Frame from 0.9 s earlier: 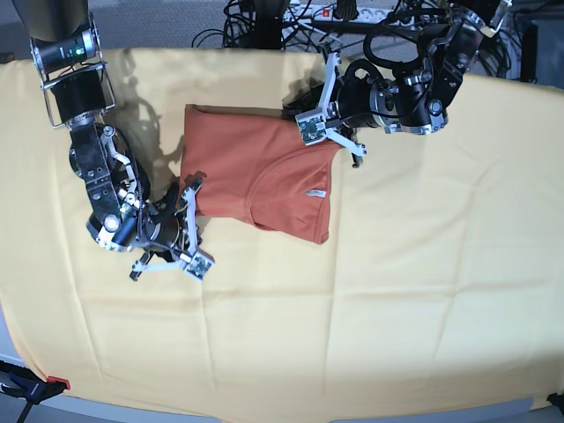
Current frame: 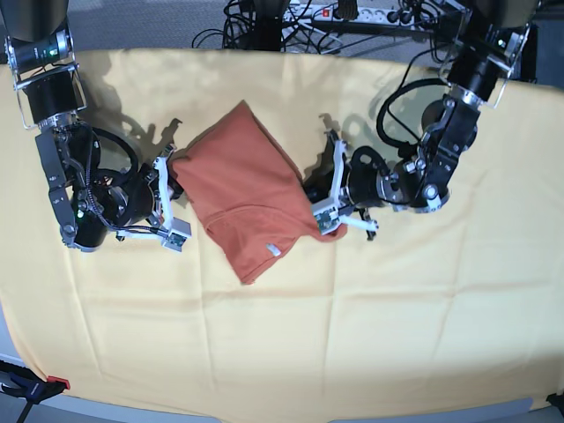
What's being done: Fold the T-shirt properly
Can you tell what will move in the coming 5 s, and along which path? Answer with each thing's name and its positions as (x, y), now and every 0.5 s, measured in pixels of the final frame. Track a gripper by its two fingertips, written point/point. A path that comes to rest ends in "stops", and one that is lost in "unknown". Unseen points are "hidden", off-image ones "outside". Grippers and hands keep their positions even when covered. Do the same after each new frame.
red folded T-shirt: (250, 192) (235, 208) stops
robot's left gripper: (307, 189)/(307, 189) (279, 231)/(279, 231) (285, 244)/(284, 244) (309, 257)/(309, 257) (358, 188)/(358, 188) (411, 136)/(411, 135) (441, 63)/(440, 62) (424, 23)/(424, 23) (422, 5)/(421, 5) (434, 8)/(434, 7) (430, 20)/(430, 20)
robot's right gripper: (189, 191)/(189, 192) (204, 182)/(203, 183) (140, 264)/(139, 265) (48, 236)/(47, 237) (3, 148)/(2, 148) outside outside outside outside outside outside

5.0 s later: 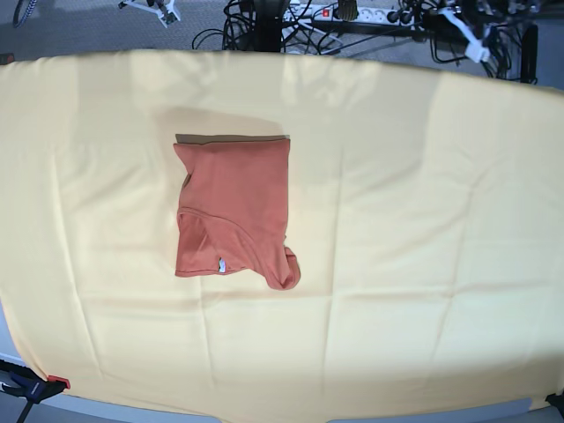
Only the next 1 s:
robot's left gripper: (430, 20)/(430, 20) (376, 12)/(375, 12) (347, 8)/(346, 8)

